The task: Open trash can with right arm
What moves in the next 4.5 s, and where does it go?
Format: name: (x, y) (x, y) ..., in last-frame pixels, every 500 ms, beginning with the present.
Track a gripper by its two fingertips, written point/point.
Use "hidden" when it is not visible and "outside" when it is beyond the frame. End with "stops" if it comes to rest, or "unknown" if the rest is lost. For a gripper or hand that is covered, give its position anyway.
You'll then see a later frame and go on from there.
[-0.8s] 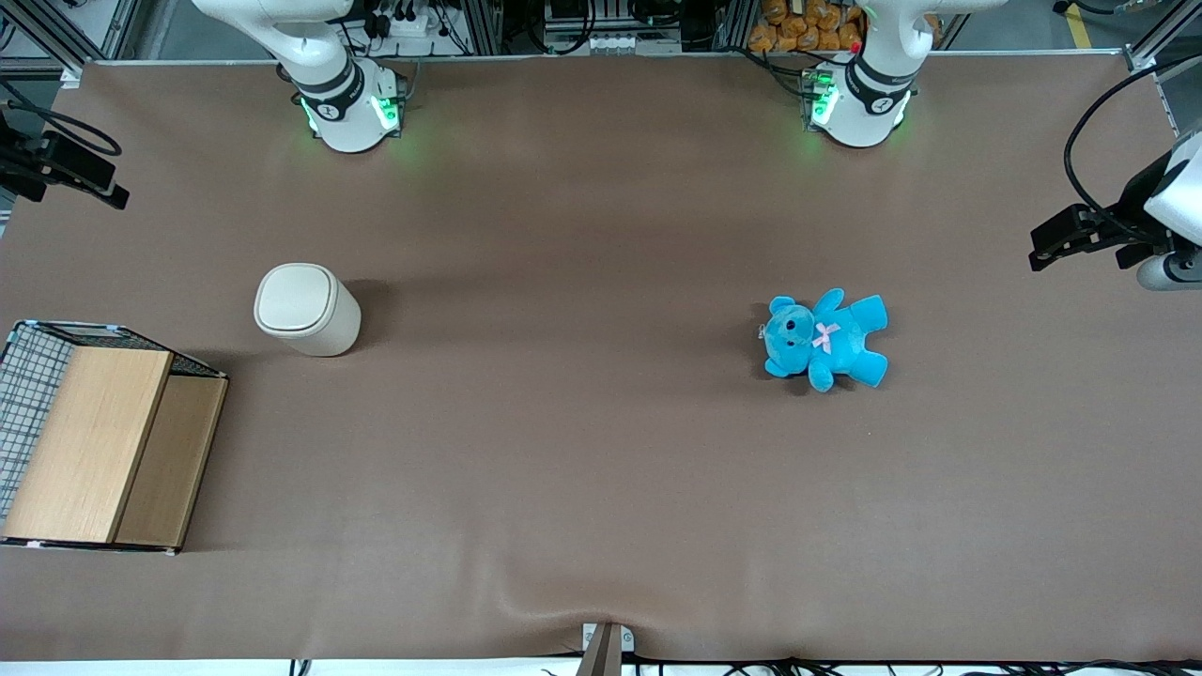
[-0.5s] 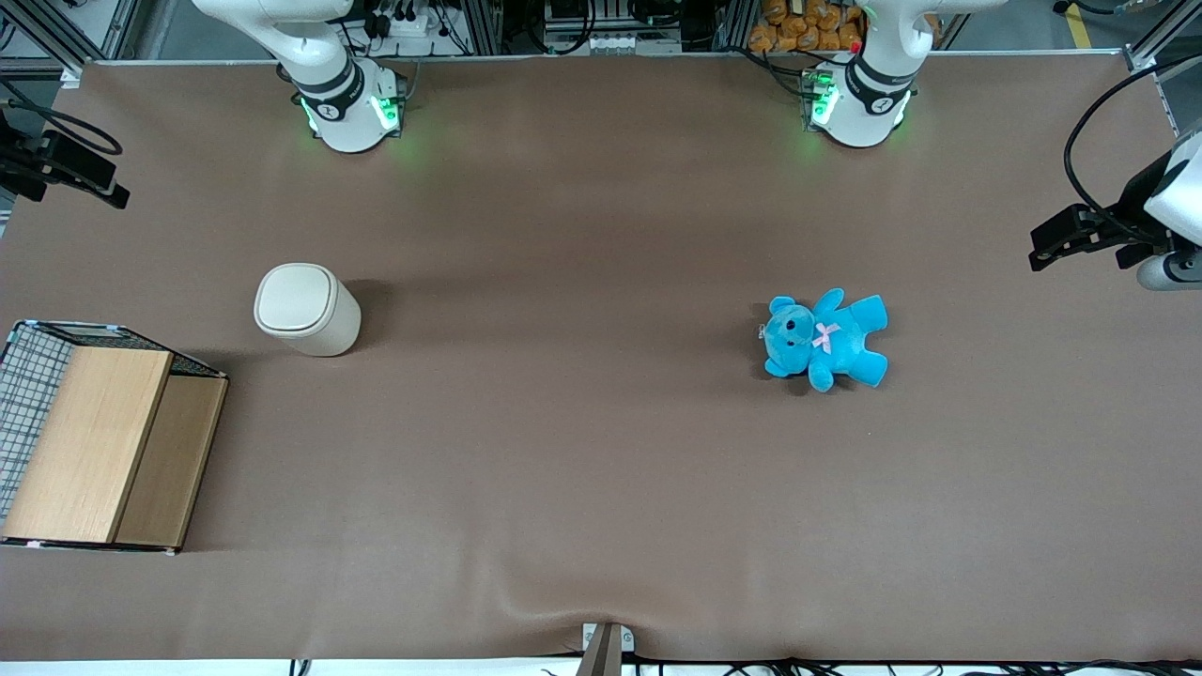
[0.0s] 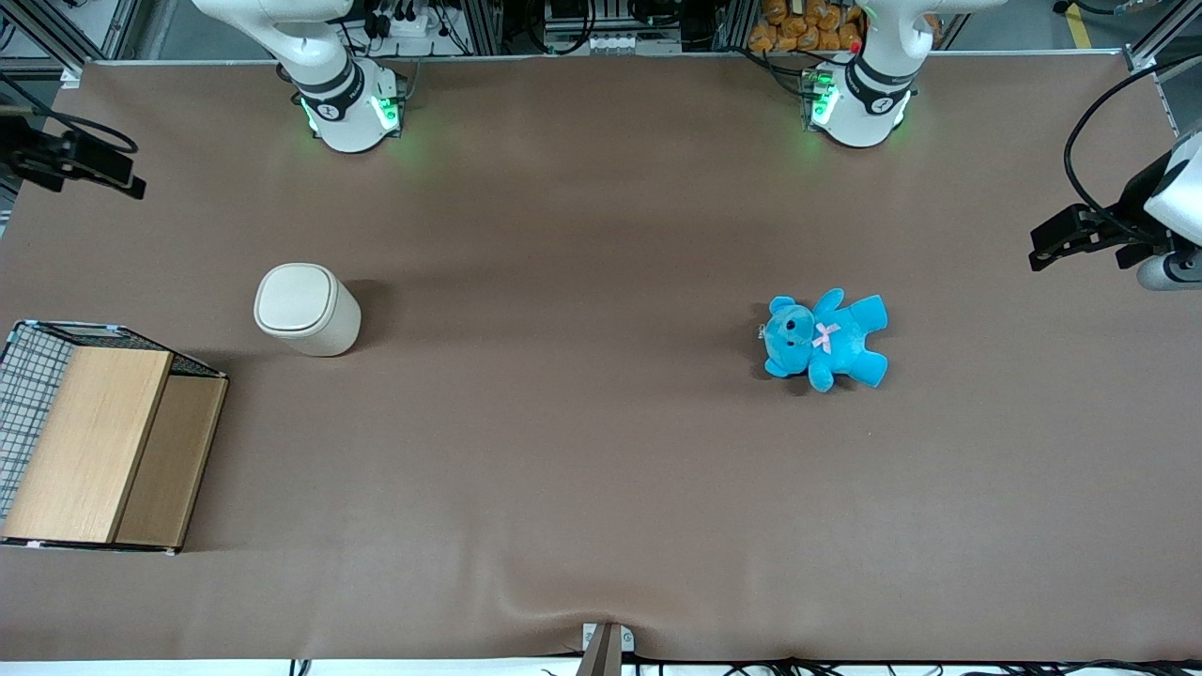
left gripper: (141, 197)/(145, 184) (206, 204)/(207, 193) (238, 239)/(238, 229) (268, 274)/(268, 265) (287, 300)/(287, 292) (255, 285)/(257, 275) (204, 256)/(207, 245) (127, 201)/(133, 190) (95, 188)/(102, 175) (90, 185)/(96, 173)

